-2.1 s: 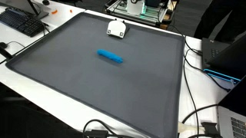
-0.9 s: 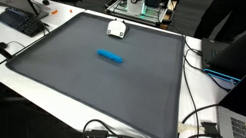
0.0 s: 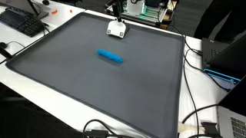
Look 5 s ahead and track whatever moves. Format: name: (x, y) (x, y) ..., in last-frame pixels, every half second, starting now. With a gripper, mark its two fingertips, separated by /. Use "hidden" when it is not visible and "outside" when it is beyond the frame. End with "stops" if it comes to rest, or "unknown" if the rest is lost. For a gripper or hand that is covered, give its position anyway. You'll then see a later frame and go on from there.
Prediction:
white dough scraper: (116, 29) (116, 29) (116, 29) (116, 29) (116, 29) (116, 29) (115, 29) (113, 27) (116, 25) (120, 31) (121, 38)
gripper: (122, 13)/(120, 22) (124, 18)/(122, 26) (123, 21)/(120, 29) (120, 22)/(118, 30) (119, 24)/(116, 32) (118, 27)/(117, 32) (117, 30)/(117, 30) (115, 29)/(114, 29) (119, 26)/(119, 26) (125, 31)/(125, 31) (123, 40)/(124, 40)

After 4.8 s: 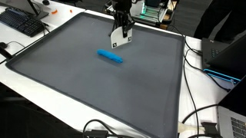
white dough scraper: (121, 37) (121, 41) (121, 43) (121, 45) (119, 50) (117, 53) (116, 55) (116, 57) (117, 57) (122, 56) (122, 54)
gripper: (124, 37)/(125, 37) (123, 42)/(124, 42) (124, 42)/(124, 42) (124, 43)/(125, 43) (122, 47)/(123, 47) (119, 51)/(119, 51) (119, 52)/(119, 52) (118, 53)/(119, 53) (119, 54)/(119, 54) (124, 52)/(125, 53) (127, 51)/(128, 51)

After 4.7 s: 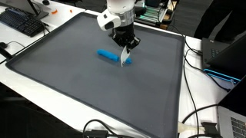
white dough scraper: (125, 56) (120, 52) (115, 50) (113, 50) (112, 51) (112, 53) (112, 54) (113, 54) (118, 53) (114, 51) (110, 49)
gripper: (127, 52)/(128, 52) (124, 49)/(125, 49) (117, 47)/(118, 47) (115, 46)/(116, 47) (114, 49)/(115, 49) (114, 50)/(115, 50) (115, 51)/(115, 51) (116, 51)/(117, 51) (120, 50)/(121, 51) (120, 50)/(121, 50) (116, 47)/(116, 47)

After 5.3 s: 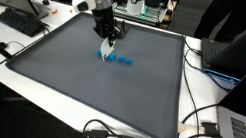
white dough scraper: (108, 48) (104, 48) (105, 49) (106, 50) (107, 51) (108, 51) (110, 51) (109, 50) (102, 46) (99, 45) (101, 47)
gripper: (110, 46)/(111, 46) (107, 46)/(107, 46) (107, 46)/(108, 47) (108, 47)/(109, 47) (109, 48)/(110, 48) (112, 48)/(112, 49) (113, 48)/(113, 48) (112, 47)/(112, 47) (104, 43)/(104, 43) (102, 43)/(102, 43) (103, 44)/(103, 44)

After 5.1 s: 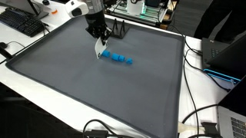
white dough scraper: (101, 47) (103, 47) (104, 48) (106, 48) (108, 46) (107, 39) (108, 27) (116, 18) (120, 16) (118, 20) (118, 23)
gripper: (103, 44)/(104, 44) (104, 45)/(105, 46) (105, 46)/(106, 46) (109, 46)/(109, 46) (110, 44)/(111, 44) (108, 37)/(109, 37) (111, 26)/(111, 27) (119, 18)/(119, 18) (123, 17)/(123, 17) (122, 21)/(122, 21) (121, 25)/(121, 25)

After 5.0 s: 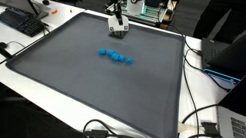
white dough scraper: (118, 23) (116, 27) (114, 28) (114, 28) (114, 28) (115, 27) stops
gripper: (121, 25)/(121, 25) (118, 28)/(118, 29) (117, 30)/(117, 30) (117, 30)/(117, 30) (117, 29)/(116, 29) (118, 29)/(118, 29) (117, 29)/(117, 29) (117, 30)/(117, 30) (117, 30)/(117, 30) (117, 30)/(117, 30) (119, 30)/(118, 32)

